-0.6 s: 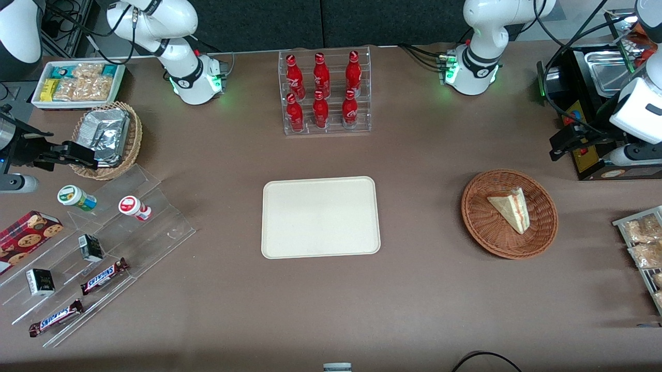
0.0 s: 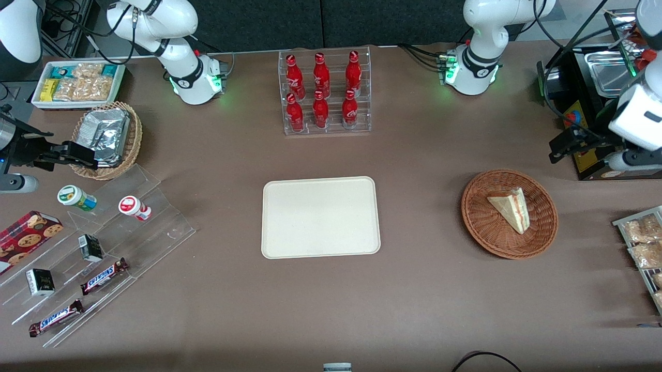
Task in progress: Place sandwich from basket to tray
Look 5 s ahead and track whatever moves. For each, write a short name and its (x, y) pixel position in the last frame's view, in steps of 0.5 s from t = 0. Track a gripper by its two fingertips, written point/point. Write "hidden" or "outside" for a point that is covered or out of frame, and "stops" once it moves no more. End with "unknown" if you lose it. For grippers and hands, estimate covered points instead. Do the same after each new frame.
triangular sandwich: (512, 209) (512, 209) (512, 209) (512, 209) (512, 209) (492, 207) (465, 205) (438, 204) (392, 205) (346, 206) (327, 210)
gripper: (553, 159)/(595, 156) (540, 186)/(574, 179) (513, 202)/(542, 191) (506, 205)/(532, 193) (503, 210)/(524, 200) (511, 209)/(520, 204) (508, 206)/(513, 203) (437, 198)/(443, 195) (368, 173)/(374, 172) (332, 188)/(338, 188) (327, 205)/(332, 205)

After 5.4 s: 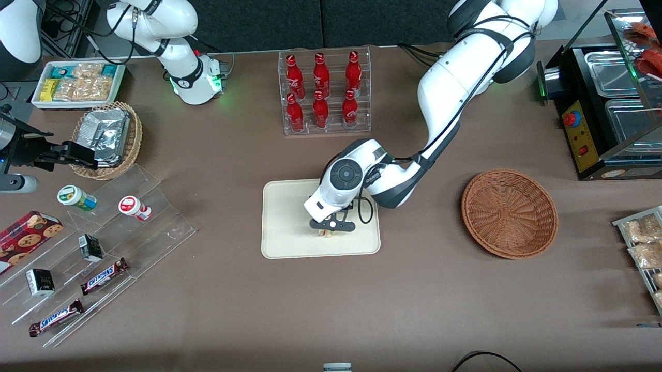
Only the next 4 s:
gripper: (325, 209)/(330, 210) (319, 210)/(335, 211) (326, 216)/(355, 214) (390, 220)/(422, 215) (455, 207)/(489, 207) (527, 184)/(563, 185) (547, 163)/(587, 163) (564, 157)/(606, 156) (560, 155)/(602, 154)

